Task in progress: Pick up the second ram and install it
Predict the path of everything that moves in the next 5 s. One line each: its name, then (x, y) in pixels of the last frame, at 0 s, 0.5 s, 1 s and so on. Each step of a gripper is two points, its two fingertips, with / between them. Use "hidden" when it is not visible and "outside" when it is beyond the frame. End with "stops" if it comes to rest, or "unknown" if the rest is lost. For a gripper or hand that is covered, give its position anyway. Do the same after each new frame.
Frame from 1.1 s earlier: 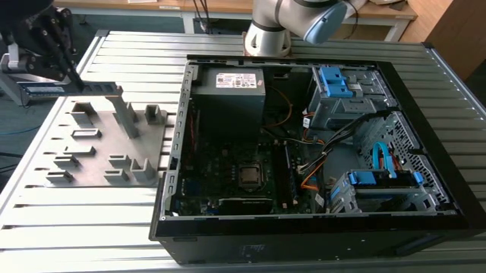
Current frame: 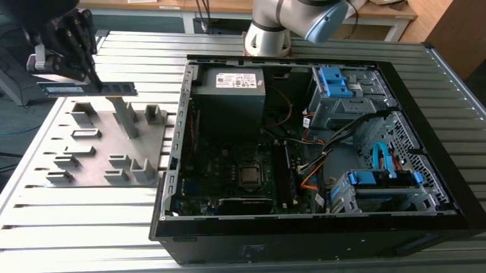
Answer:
blue RAM stick: (87, 89) (96, 89) (105, 89) (114, 89) (123, 89) (132, 89) (141, 89) (150, 89) (159, 90) (168, 90) (177, 90)
gripper: (95, 88)/(95, 90) (103, 88)/(102, 90) (111, 89)/(110, 90) (120, 89)/(119, 90) (130, 89)/(129, 91) (139, 89)/(139, 91) (148, 89)/(147, 91) (157, 89)/(156, 91) (166, 89)/(166, 91) (175, 90)/(175, 91) (183, 90)/(183, 91)

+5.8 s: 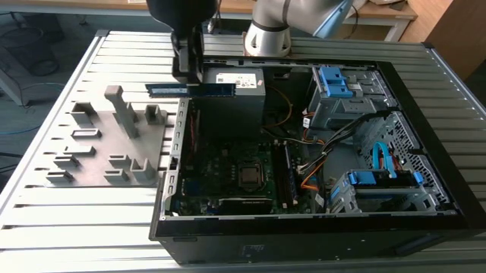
blue RAM stick: (191, 90) (199, 90) (208, 90) (216, 90) (223, 90) (230, 91) (237, 91) (245, 91) (252, 91) (259, 91) (265, 91)
gripper: (197, 90)/(197, 92) (205, 90)/(205, 92) (213, 90)/(213, 92) (221, 90)/(221, 92) (229, 90)/(229, 92) (236, 90)/(237, 92) (243, 90)/(243, 92) (250, 90)/(250, 92) (257, 91)/(257, 92) (264, 91)/(264, 92) (270, 91)/(271, 92)

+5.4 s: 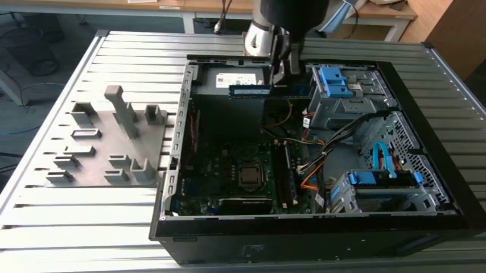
blue RAM stick: (271, 92) (279, 92) (286, 92) (291, 92) (294, 94) (293, 101) (292, 107) (290, 114) (290, 118) (289, 122) (288, 125)
gripper: (276, 91)/(276, 93) (283, 91)/(283, 93) (292, 91)/(293, 93) (298, 91)/(299, 93) (298, 93)/(299, 95) (297, 101)/(298, 103) (296, 108)/(297, 110) (296, 113)/(296, 115) (295, 117)/(295, 119) (294, 121)/(295, 123) (294, 125)/(294, 127)

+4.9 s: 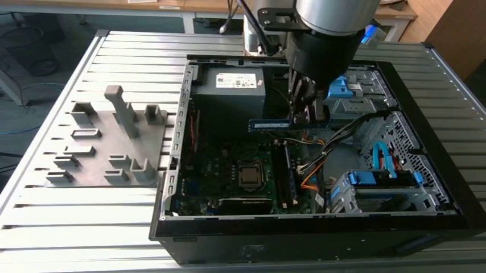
blue RAM stick: (289, 124) (287, 129) (285, 133) (284, 136) (283, 140) (281, 144) (280, 147) stops
gripper: (294, 124)/(294, 126) (293, 128)/(293, 130) (292, 132)/(292, 134) (291, 136)/(291, 137) (290, 140)/(290, 142) (288, 144)/(288, 145) (286, 147)/(286, 149) (285, 150)/(285, 152) stops

